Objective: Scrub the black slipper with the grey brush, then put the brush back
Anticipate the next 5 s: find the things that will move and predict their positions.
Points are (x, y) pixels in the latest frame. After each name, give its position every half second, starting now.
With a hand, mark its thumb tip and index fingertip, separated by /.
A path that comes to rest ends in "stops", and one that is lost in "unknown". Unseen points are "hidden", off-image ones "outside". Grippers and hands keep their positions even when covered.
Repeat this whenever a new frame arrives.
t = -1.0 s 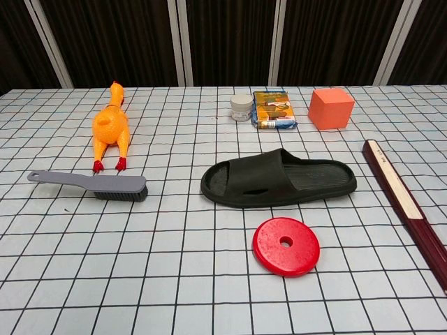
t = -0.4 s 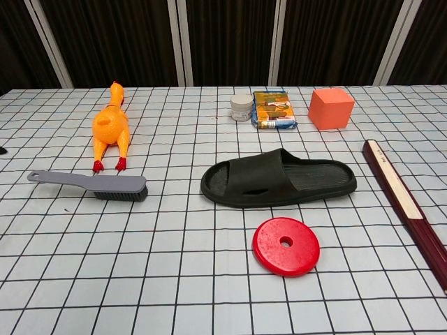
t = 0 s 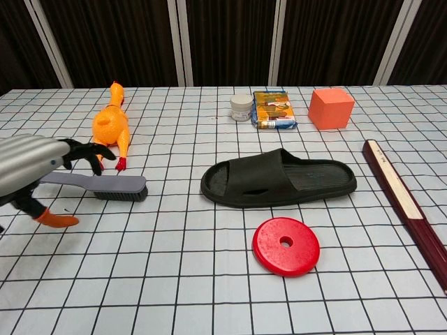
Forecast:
grey brush: (92, 185) (92, 185) (92, 185) (92, 186) (92, 186) (93, 187) (105, 155) (131, 111) (165, 122) (194, 131) (214, 144)
left robot hand: (78, 221)/(115, 158) (125, 197)/(151, 156) (126, 194)/(150, 155) (124, 198)/(145, 163) (124, 199)/(144, 169) (128, 193)/(141, 171) (139, 161)/(152, 140) (163, 116)/(175, 95) (197, 126)/(207, 107) (226, 136)/(235, 117) (243, 149)/(253, 131)
right robot hand: outside outside outside outside outside outside outside (402, 209)/(341, 165) (314, 224)/(265, 186) (287, 223)/(245, 188) (287, 224)/(247, 191)

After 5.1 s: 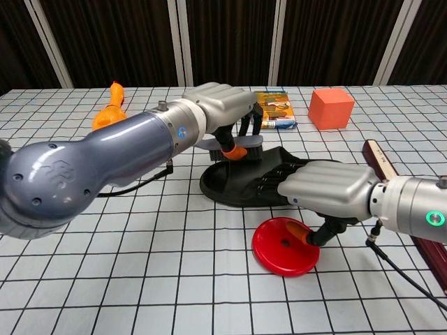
grey brush: (218, 147) (237, 148) (233, 149) (204, 151) (230, 150) (242, 153) (207, 150) (172, 137) (96, 165) (42, 192) (39, 197)
left robot hand: (247, 152)/(256, 135) (266, 153)/(274, 136) (263, 153)/(271, 135) (235, 154)/(244, 137) (260, 152)/(268, 135) (273, 157)/(280, 141) (240, 155)/(247, 139) (208, 141)/(219, 125) (130, 172)/(147, 153) (71, 204)/(90, 180) (73, 216)/(107, 163)
right robot hand: (287, 224)/(247, 191) (285, 222)/(245, 189) (282, 225)/(242, 193) (281, 228)/(240, 195) (283, 228)/(243, 195) (286, 228)/(245, 195) (285, 227)/(244, 194) (319, 176)/(274, 139) outside outside outside

